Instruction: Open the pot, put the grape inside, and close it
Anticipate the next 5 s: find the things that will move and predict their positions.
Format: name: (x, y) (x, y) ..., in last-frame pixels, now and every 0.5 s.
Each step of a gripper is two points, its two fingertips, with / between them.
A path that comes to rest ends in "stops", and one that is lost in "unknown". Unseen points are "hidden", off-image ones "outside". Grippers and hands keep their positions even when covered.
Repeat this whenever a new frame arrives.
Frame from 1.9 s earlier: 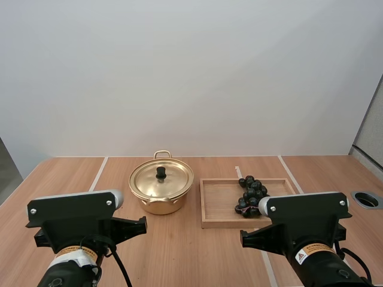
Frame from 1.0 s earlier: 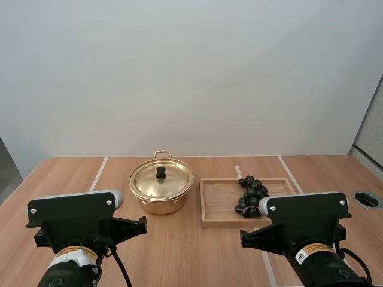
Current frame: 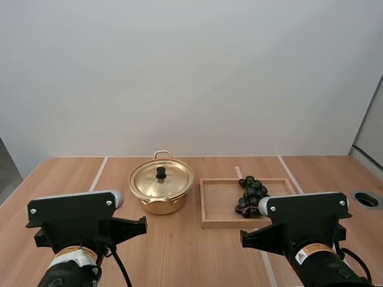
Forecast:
robot's left gripper: (107, 204)/(107, 204) (107, 204)/(107, 204) (97, 162)/(97, 162) (97, 106)/(97, 106) (107, 96)/(107, 96) (113, 101)/(113, 101) (147, 94)/(147, 94) (144, 95)/(144, 95) (131, 86)/(156, 101) (132, 114)/(154, 127) (150, 133)/(169, 148)
robot's right gripper: (275, 212)/(275, 212) (275, 212)/(275, 212) (286, 165)/(286, 165) (277, 116)/(277, 116) (273, 94)/(273, 94) (273, 97)/(273, 97) (277, 100)/(277, 100) (262, 105)/(293, 94) (264, 106)/(296, 94) (261, 117)/(293, 106) (257, 142)/(288, 132)

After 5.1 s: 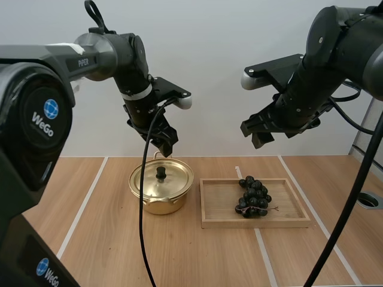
gold pot lid with black knob: (162, 178) (162, 178) (162, 178) (162, 178) (162, 178) (160, 161) (156, 117) (136, 1) hidden hidden hidden
robot's left gripper: (150, 137)/(169, 152) (155, 149)/(172, 162) (157, 158)/(175, 170) (155, 160)/(173, 171) (155, 167)/(173, 177) (159, 170)/(167, 174) (152, 108)/(160, 113) outside outside outside outside
robot's right gripper: (256, 141)/(287, 131) (253, 140)/(284, 131) (253, 140)/(284, 131) (254, 140)/(285, 131) (254, 140)/(285, 131) (254, 140)/(285, 131) (254, 140)/(285, 131) (253, 143)/(283, 135) (246, 170)/(273, 164) (249, 192)/(275, 187) (243, 206)/(270, 203)

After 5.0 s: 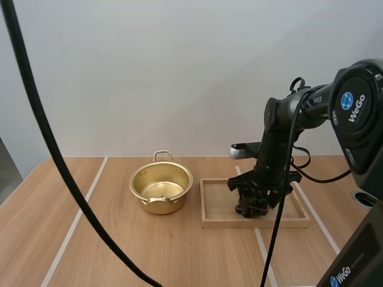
bunch of dark grapes: (253, 198) (253, 198) (253, 197) (253, 197) (257, 187) (261, 162) (234, 137) (187, 143) (168, 166) (164, 178) (165, 182)
robot's right gripper: (243, 206)/(270, 203) (240, 207)/(266, 204) (242, 206)/(264, 203) (245, 206)/(260, 204) (247, 188)/(262, 186) (250, 154)/(265, 151) (229, 118)/(243, 116) (174, 131)/(186, 127) (153, 154)/(165, 150) (152, 170)/(163, 166) (151, 174)/(162, 170)

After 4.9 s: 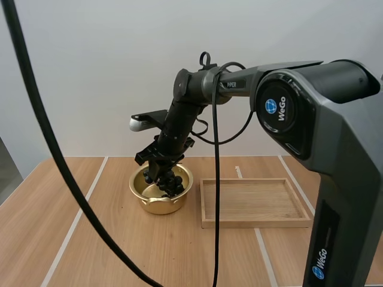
robot's right gripper: (151, 175)/(162, 170) (151, 177)/(161, 172) (149, 181)/(159, 176) (149, 181)/(159, 176) (147, 182)/(157, 177) (145, 180)/(157, 175) (140, 179)/(158, 171) (136, 168)/(154, 160) (143, 138)/(161, 127) (212, 86)/(234, 79) (268, 55)/(295, 51)

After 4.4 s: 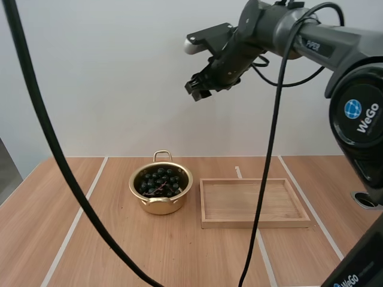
gold pot lid with black knob: hidden hidden hidden (153, 53) (155, 95) (157, 136) (159, 160) (158, 169) (157, 173) stops
robot's left gripper: outside outside outside (144, 45)/(156, 49) (150, 107)/(160, 111) (152, 137)/(161, 141) (154, 152)/(163, 156) (154, 160)/(163, 164) (154, 164)/(162, 168) stops
robot's right gripper: (196, 94)/(217, 86) (264, 61)/(291, 57) (282, 39)/(283, 39) (283, 37)/(283, 37) (285, 32)/(285, 32) (282, 34)/(282, 34) (282, 35)/(282, 35) (282, 35)/(282, 35) (282, 35)/(282, 35) (281, 35)/(281, 35) (278, 35)/(278, 35)

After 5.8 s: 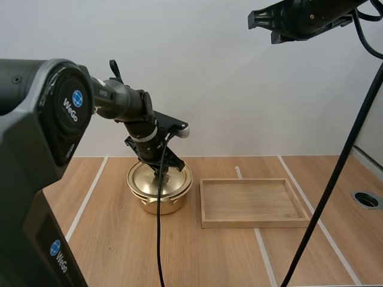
robot's left gripper: (157, 167)/(165, 171) (158, 167)/(166, 171) (152, 163)/(173, 172) (153, 129)/(175, 139) (139, 46)/(165, 60) (140, 13)/(140, 14) outside (111, 49)/(112, 49) (82, 97)/(82, 97) (62, 135)/(62, 135) (76, 151)/(77, 151)
robot's right gripper: (277, 35)/(277, 35) (277, 35)/(277, 35) (277, 35)/(277, 35) (277, 35)/(277, 35) (276, 36)/(277, 36) (273, 39)/(273, 39) (254, 35)/(254, 35) (262, 73)/(262, 73) (264, 112)/(264, 112) (264, 154)/(264, 154) (267, 164)/(267, 164)

